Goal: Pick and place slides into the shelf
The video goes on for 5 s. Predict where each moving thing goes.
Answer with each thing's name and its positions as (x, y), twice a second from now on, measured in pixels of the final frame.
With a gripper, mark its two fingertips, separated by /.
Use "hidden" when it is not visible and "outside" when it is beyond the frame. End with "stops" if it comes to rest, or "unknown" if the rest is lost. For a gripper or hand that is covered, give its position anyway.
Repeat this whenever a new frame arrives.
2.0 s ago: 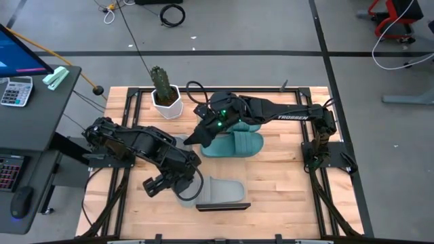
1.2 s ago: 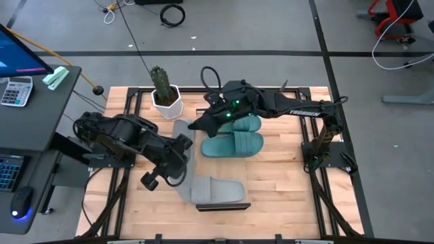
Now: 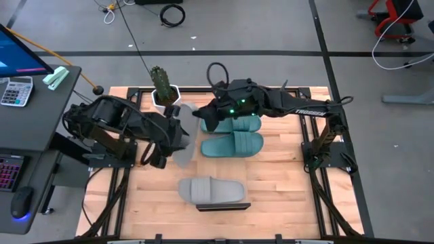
gray slide sandal: (185, 134) (202, 107) (213, 107) (221, 108) (217, 114) (212, 116) (210, 116) (209, 120) (207, 117) (199, 115) (195, 115)
robot's left gripper: (190, 136)/(187, 148) (174, 110)/(176, 122) (168, 104)/(174, 111) (172, 125)/(178, 130) (175, 133)/(179, 135) (173, 140)/(174, 142) (176, 139)/(175, 143) (167, 132)/(165, 138) (165, 128)/(161, 134) (168, 128)/(162, 136) (173, 129)/(171, 133)
robot's right gripper: (193, 113)/(194, 112) (214, 93)/(216, 92) (229, 95)/(230, 93) (241, 102)/(243, 101) (237, 108)/(239, 106) (235, 109)/(236, 107) (235, 108)/(236, 106) (237, 112)/(238, 109) (238, 108)/(239, 105) (234, 104)/(234, 101) (225, 105)/(226, 103)

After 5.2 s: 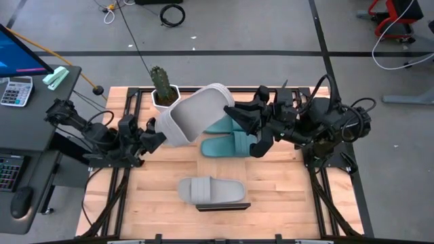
gray slide sandal: (195, 115) (197, 117) (201, 126) (206, 138) (203, 148) (199, 155) (199, 160) (205, 164) (208, 164) stops
robot's left gripper: (172, 129)/(171, 131) (170, 131)/(170, 132) (175, 136)/(174, 138) (179, 145)/(179, 146) (178, 152)/(179, 152) (173, 161)/(173, 161) (174, 159)/(175, 160) (183, 161)/(184, 162) (186, 162)/(187, 163) (185, 159)/(186, 160) (188, 162)/(189, 163)
robot's right gripper: (225, 106)/(225, 103) (229, 112)/(230, 108) (236, 131)/(237, 122) (243, 149)/(243, 137) (252, 155)/(253, 144) stops

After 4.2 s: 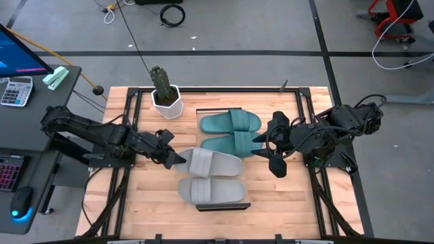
gray slide sandal: (208, 163) (209, 164) (211, 165) (212, 166) (212, 166) (212, 166) (212, 166) (212, 166) (212, 166) (213, 168) (214, 171)
gray slide sandal: (212, 190) (213, 192) (214, 193) (215, 193) (215, 194) (215, 194) (215, 194) (215, 194) (215, 194) (216, 195) (218, 198)
robot's left gripper: (186, 161)/(186, 161) (185, 160)/(186, 161) (191, 162)/(192, 163) (188, 168)/(189, 170) (187, 168)/(190, 170) (188, 170)/(194, 173) (187, 169)/(194, 171) (187, 170)/(194, 171) (186, 173)/(194, 173) (189, 179)/(197, 181) (189, 182)/(196, 183)
robot's right gripper: (251, 152)/(253, 142) (251, 152)/(253, 142) (251, 152)/(253, 142) (251, 152)/(253, 142) (251, 152)/(253, 142) (251, 152)/(253, 142) (253, 139)/(257, 130) (244, 150)/(247, 141) (226, 165)/(227, 158) (223, 168)/(225, 161) (222, 162)/(224, 155)

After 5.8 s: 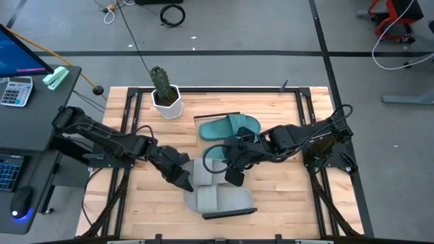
robot's left gripper: (187, 189)/(193, 191) (187, 189)/(193, 192) (188, 188)/(194, 190) (188, 188)/(194, 191) (188, 188)/(194, 191) (189, 186)/(195, 189) (189, 186)/(195, 189) (190, 186)/(195, 188) (190, 186)/(195, 188) (190, 186)/(195, 188) (193, 183)/(199, 184)
robot's right gripper: (223, 161)/(225, 154) (232, 146)/(235, 140) (238, 142)/(242, 136) (248, 139)/(253, 134) (264, 143)/(270, 140) (255, 143)/(259, 143) (250, 143)/(254, 143) (247, 144)/(250, 144) (250, 142)/(250, 142) (253, 139)/(253, 139) (251, 144)/(251, 144)

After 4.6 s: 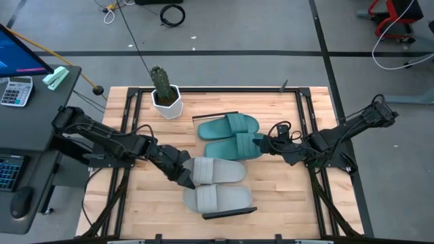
robot's left gripper: (190, 186)/(195, 188) (195, 181)/(201, 182) (194, 182)/(201, 183) (192, 180)/(201, 182) (193, 184)/(201, 187) (188, 185)/(197, 190) (184, 194)/(192, 201) (171, 177)/(179, 183) (176, 153)/(181, 155) (191, 152)/(192, 152) (192, 164)/(192, 164)
robot's right gripper: (253, 139)/(253, 139) (249, 144)/(250, 144) (248, 145)/(248, 145) stops

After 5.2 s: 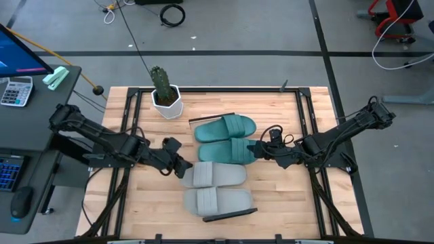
robot's left gripper: (193, 165)/(193, 165) (195, 164)/(195, 164) (195, 164)/(196, 165) (194, 163)/(196, 166) (193, 164)/(196, 167) (193, 162)/(197, 166) (198, 154)/(199, 158) (203, 156)/(203, 156) (212, 140)/(212, 140) (187, 131)/(187, 131) (165, 123)/(165, 123)
robot's right gripper: (247, 147)/(247, 147) (247, 147)/(248, 147) (244, 147)/(246, 147) (244, 147)/(248, 147) (243, 148)/(248, 148) (250, 144)/(255, 144) (269, 150)/(273, 148) (282, 153)/(282, 153) (287, 149)/(287, 149) (286, 145)/(286, 145) (278, 148)/(278, 148)

